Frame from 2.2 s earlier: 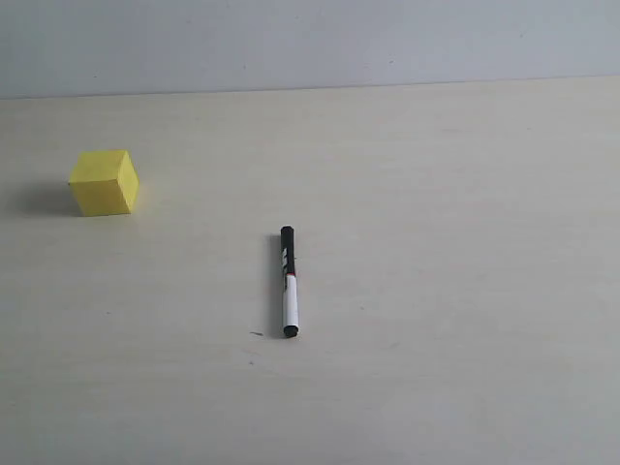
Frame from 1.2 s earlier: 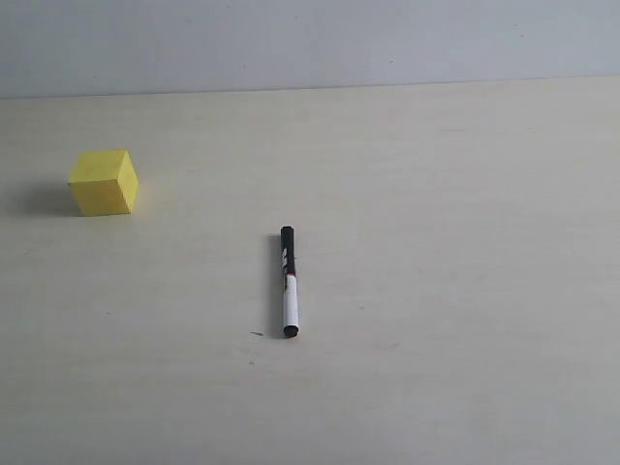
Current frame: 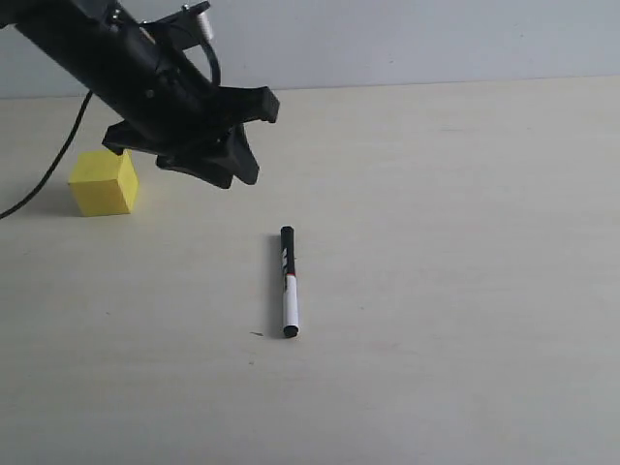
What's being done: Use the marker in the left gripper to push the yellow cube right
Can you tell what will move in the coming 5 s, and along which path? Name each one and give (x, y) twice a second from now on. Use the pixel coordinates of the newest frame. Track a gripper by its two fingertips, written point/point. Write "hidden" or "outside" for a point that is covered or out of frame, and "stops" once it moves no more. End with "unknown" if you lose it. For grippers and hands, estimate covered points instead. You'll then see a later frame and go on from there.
robot's left gripper: (232, 183)/(260, 180) (223, 214)/(287, 216) (269, 282)/(321, 279) (271, 300)/(321, 298) (280, 292)/(329, 296) (268, 284)/(323, 286) (269, 292)/(325, 294) (265, 298)/(321, 301) (263, 302)/(319, 305) (267, 299)/(322, 301) (264, 309)/(317, 312)

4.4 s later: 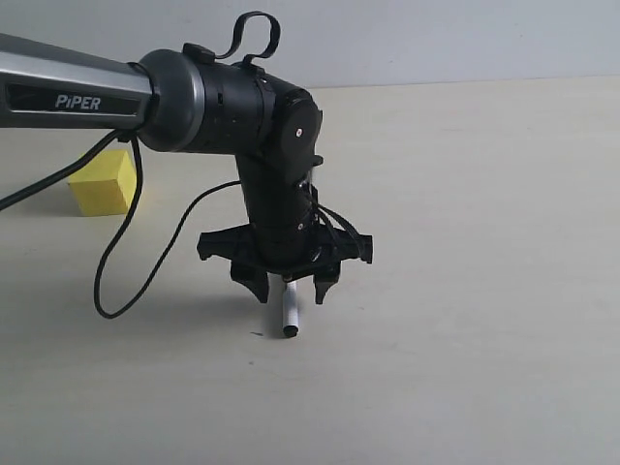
yellow cube: (104, 182) (104, 182) (104, 182) (104, 182) (104, 182) (104, 182) (104, 182) (122, 184) (155, 187) (169, 188) (170, 188)
black and white marker: (289, 282) (286, 282) (251, 223) (165, 77) (31, 111) (1, 178) (5, 183) (34, 184) (76, 186) (83, 198) (87, 199)
robot's left gripper: (267, 298)/(323, 300) (263, 309)/(318, 312) (279, 281)/(297, 285) (159, 73)/(169, 89) outside outside outside outside (40, 176)/(35, 188) (60, 197)/(54, 209) (69, 195)/(61, 206)

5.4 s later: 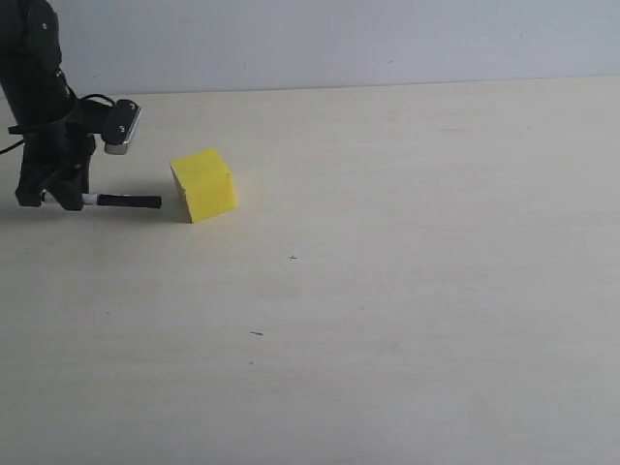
yellow cube: (203, 185) (237, 175) (240, 174) (274, 171) (274, 171) (274, 171) (274, 171) (274, 171) (281, 172) (330, 174) (343, 174)
black and white marker: (101, 200) (158, 188) (133, 183) (198, 172) (162, 166) (178, 169) (177, 171) (176, 174) (206, 173) (244, 171) (272, 175)
robot's left gripper: (79, 199)/(73, 210) (133, 190)/(130, 202) (110, 180)/(105, 192) (175, 169)/(172, 181) (141, 165)/(137, 177) (159, 167)/(154, 178) (149, 159)/(145, 171) (149, 162)/(146, 174) (191, 168)/(187, 180) (182, 166)/(179, 177) (235, 175)/(231, 187)

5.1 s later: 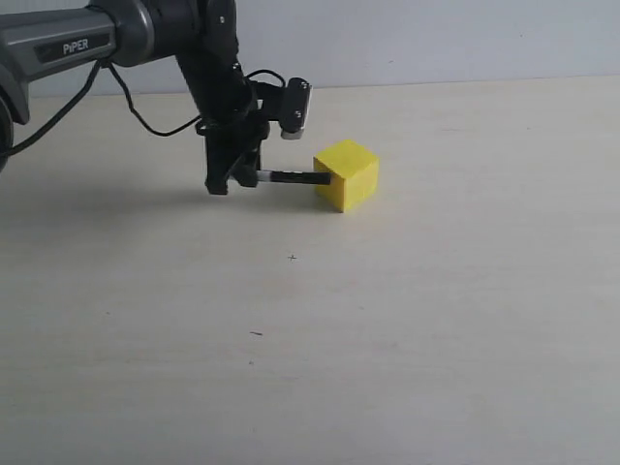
yellow cube: (346, 174) (356, 174) (368, 155) (373, 154) (378, 153) (381, 151) (381, 151) (381, 151) (385, 151) (397, 150) (409, 149)
black and white marker: (277, 176) (274, 184) (288, 154) (297, 156) (296, 158) (261, 156) (275, 155) (277, 162) (296, 165) (323, 155) (326, 142)
robot's left gripper: (257, 172)/(253, 184) (247, 185)/(246, 197) (263, 154)/(264, 168) (252, 147)/(251, 161) (283, 142)/(281, 156) (231, 162)/(231, 175) (252, 150)/(254, 162) (265, 158)/(265, 171) (265, 155)/(266, 168) (256, 144)/(258, 157) (308, 138)/(310, 152)

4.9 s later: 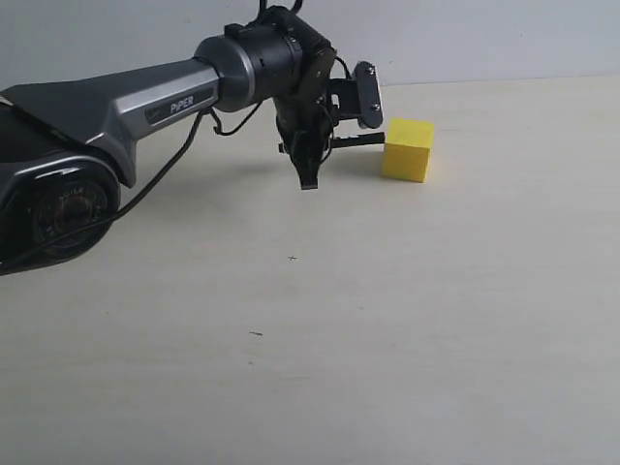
yellow cube: (408, 149) (412, 149) (412, 149) (414, 150) (416, 150) (417, 150) stops
black and white marker: (332, 143) (299, 135) (330, 144) (321, 144) (311, 143) (302, 137) hidden (334, 98) hidden hidden hidden
robot's left gripper: (306, 139)/(307, 153) (278, 130)/(278, 144) (308, 138)/(306, 152) (304, 138)/(303, 152) (296, 134)/(296, 148) (272, 120)/(274, 135) (271, 76)/(274, 94) (315, 90)/(314, 108) (304, 112)/(302, 128) (321, 128)/(320, 144) (316, 125)/(315, 141)

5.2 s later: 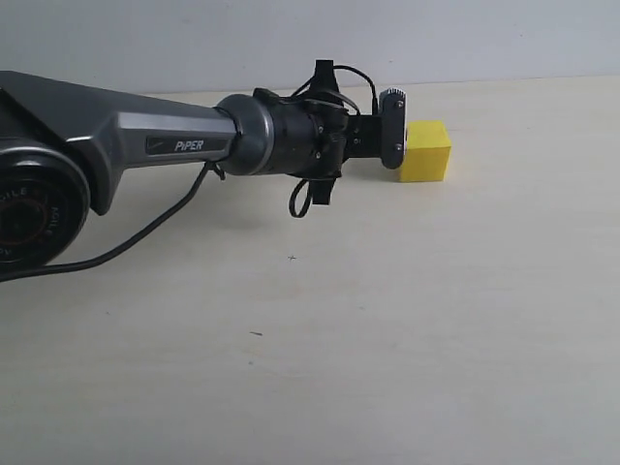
black and white marker: hidden hidden hidden (280, 205) (291, 230) (278, 249) (285, 256) (285, 260) (287, 267) stops
robot's left gripper: (330, 123)/(330, 139) (322, 121)/(323, 137) (240, 91)/(255, 100) (280, 251)/(297, 256) (308, 244)/(326, 243) (279, 277)/(298, 275) (283, 283)/(301, 281) (282, 290)/(301, 288) (280, 294)/(303, 291) (275, 291)/(309, 287) (281, 233)/(282, 233)

